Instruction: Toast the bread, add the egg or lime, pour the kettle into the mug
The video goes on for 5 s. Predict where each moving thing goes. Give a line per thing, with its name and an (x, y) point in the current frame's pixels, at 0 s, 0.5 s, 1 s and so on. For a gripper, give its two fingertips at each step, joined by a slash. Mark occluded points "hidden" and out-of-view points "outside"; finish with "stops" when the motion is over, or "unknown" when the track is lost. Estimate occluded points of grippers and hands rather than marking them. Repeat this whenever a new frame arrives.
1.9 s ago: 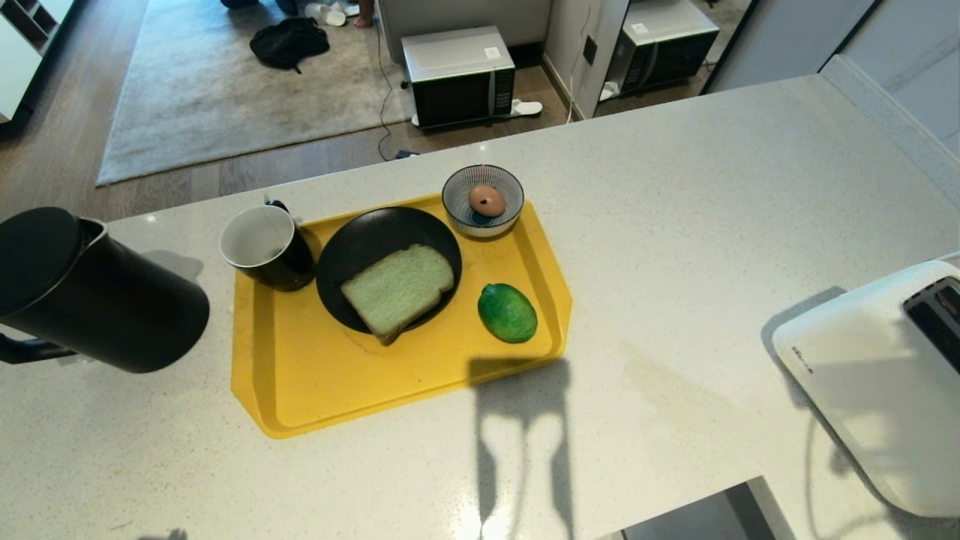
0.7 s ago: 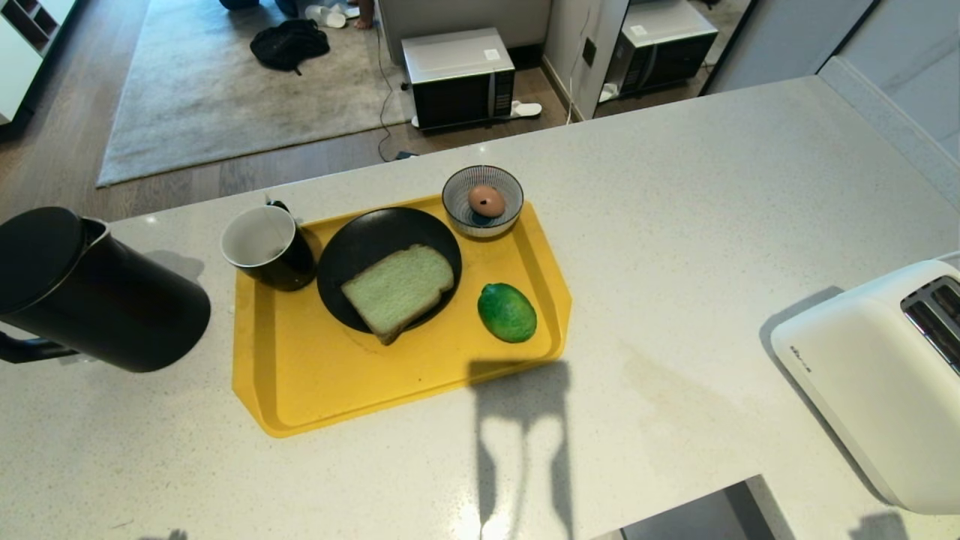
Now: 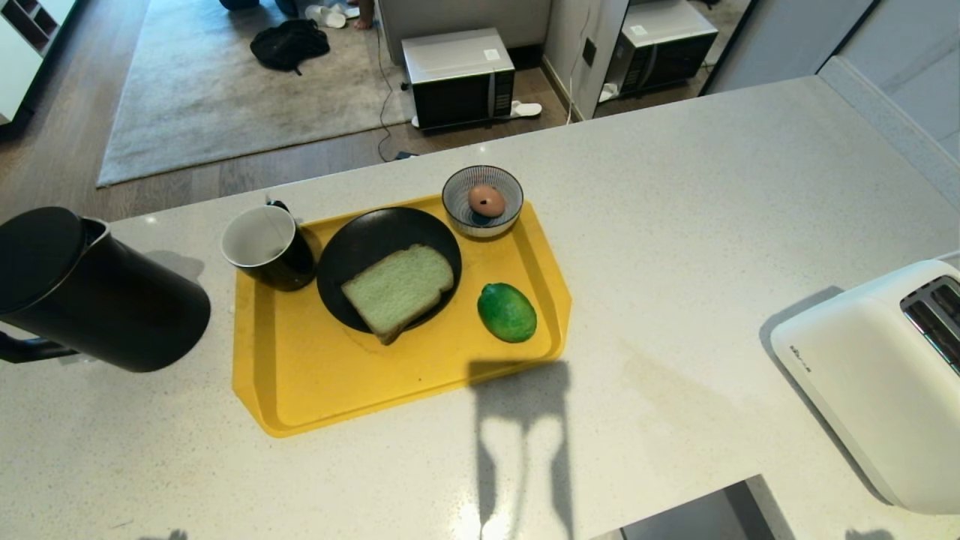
black kettle: (90, 291) (90, 291) (90, 291) (88, 292) (92, 291) (96, 288) (147, 259) (181, 242) stops

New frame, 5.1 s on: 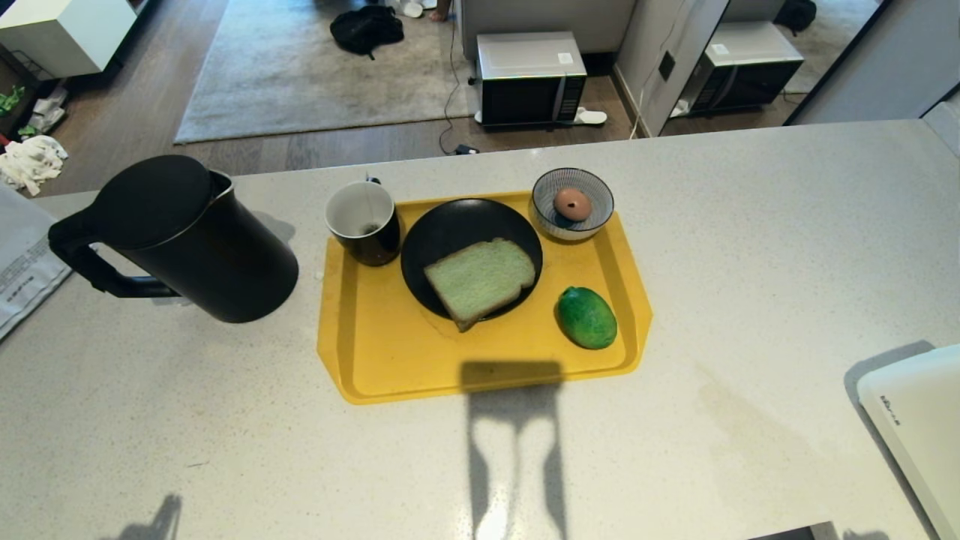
robot's left gripper: outside outside (61, 324)/(63, 324) (131, 375)/(133, 375) (149, 366)/(151, 367) (73, 358)/(132, 363) (23, 319)/(114, 323) (26, 293)/(121, 297) (42, 276)/(134, 281) (56, 269)/(143, 274) (63, 269)/(147, 272)

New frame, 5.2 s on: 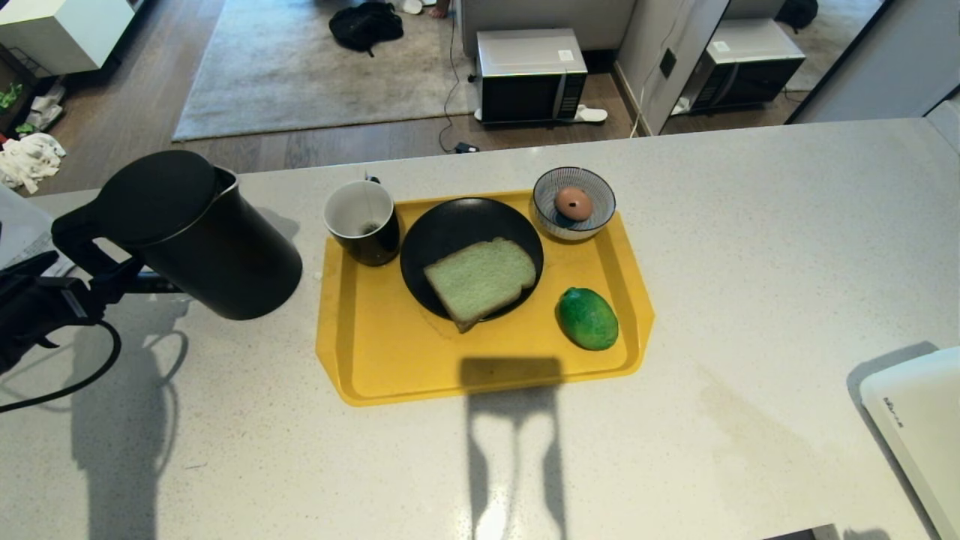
black kettle: (189, 235) (206, 230) (213, 228) (213, 228) (213, 228) (213, 228) (215, 227) (218, 226) (216, 227) (210, 228) (198, 230)
robot's left gripper: (63, 266)/(146, 266) (89, 257)/(168, 261) (97, 252)/(176, 261) (94, 237)/(173, 246) (94, 232)/(173, 241) (97, 229)/(175, 239) (103, 227)/(181, 237) (112, 227)/(188, 238) (135, 231)/(170, 235) (141, 230)/(161, 233) (121, 205)/(142, 207)

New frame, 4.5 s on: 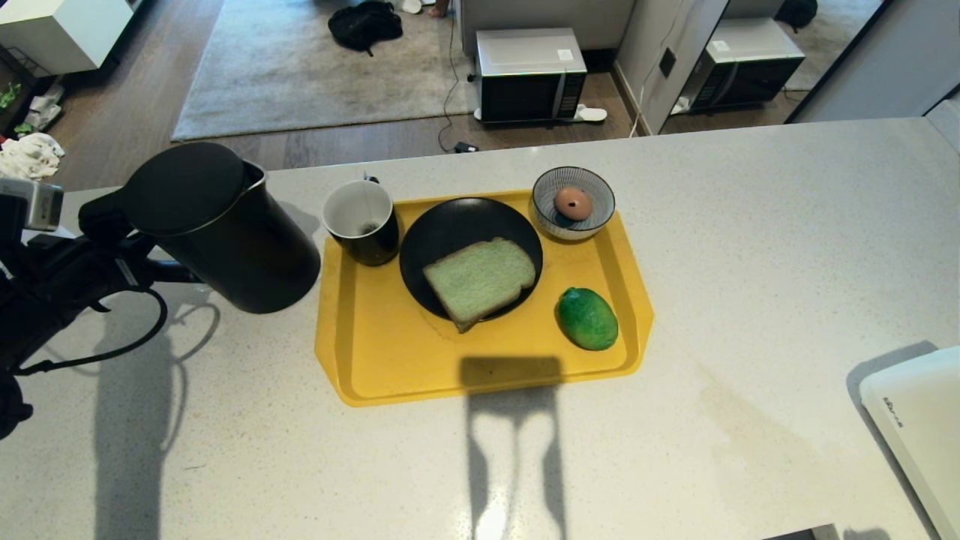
black kettle: (210, 228) (197, 230) (178, 222) (149, 177) (121, 129) (105, 100) (100, 89) (99, 83) (96, 76) (93, 70) (91, 66)
robot's left gripper: (140, 230)/(161, 232) (120, 203)/(141, 205) (96, 183)/(119, 185) (57, 129)/(82, 131) (11, 76)/(39, 77) outside/(11, 50) outside/(1, 34) outside outside outside outside

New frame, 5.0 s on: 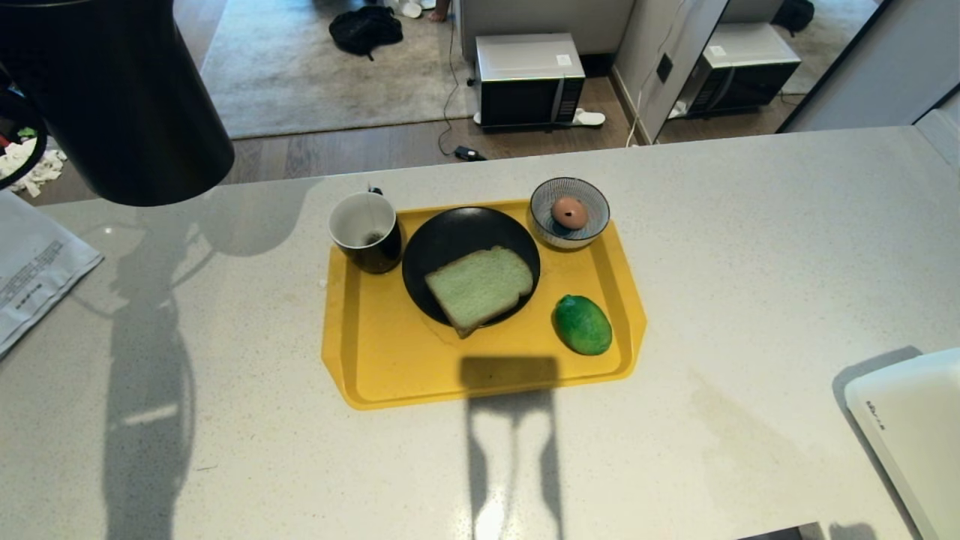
black kettle: (91, 66) (116, 72) (141, 78) (171, 88) (213, 105) (228, 126) (233, 146) (235, 147) (241, 143) (268, 145) (268, 143)
robot's left gripper: outside outside outside/(39, 3) (76, 6)/(104, 15) (132, 15)/(159, 29) (152, 31)/(178, 49) (166, 51)/(190, 71) (178, 62)/(200, 83) (185, 47)/(206, 69) (220, 51)/(239, 72) (217, 50)/(236, 72)

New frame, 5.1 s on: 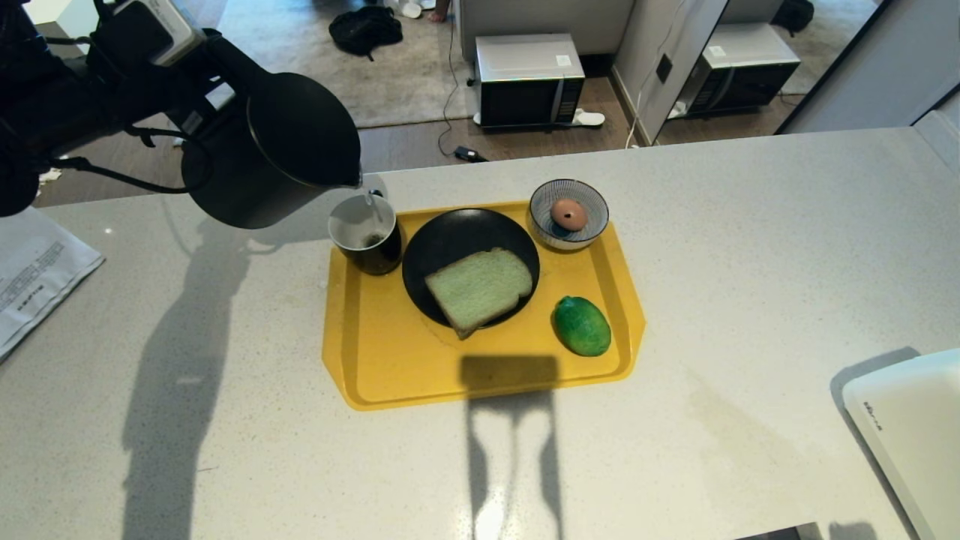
black kettle: (267, 143) (263, 148) (259, 159) (259, 166) (256, 166) (255, 166) (256, 165) (256, 164) (257, 152) (235, 136) (192, 123)
robot's left gripper: (216, 47)/(235, 69) (214, 50)/(232, 73) (216, 66)/(231, 89) (218, 75)/(233, 97) (217, 76)/(232, 98) (219, 77)/(233, 98) (221, 77)/(234, 99) (219, 77)/(233, 98) (208, 66)/(225, 86) (176, 49)/(195, 69) (114, 49)/(138, 61)

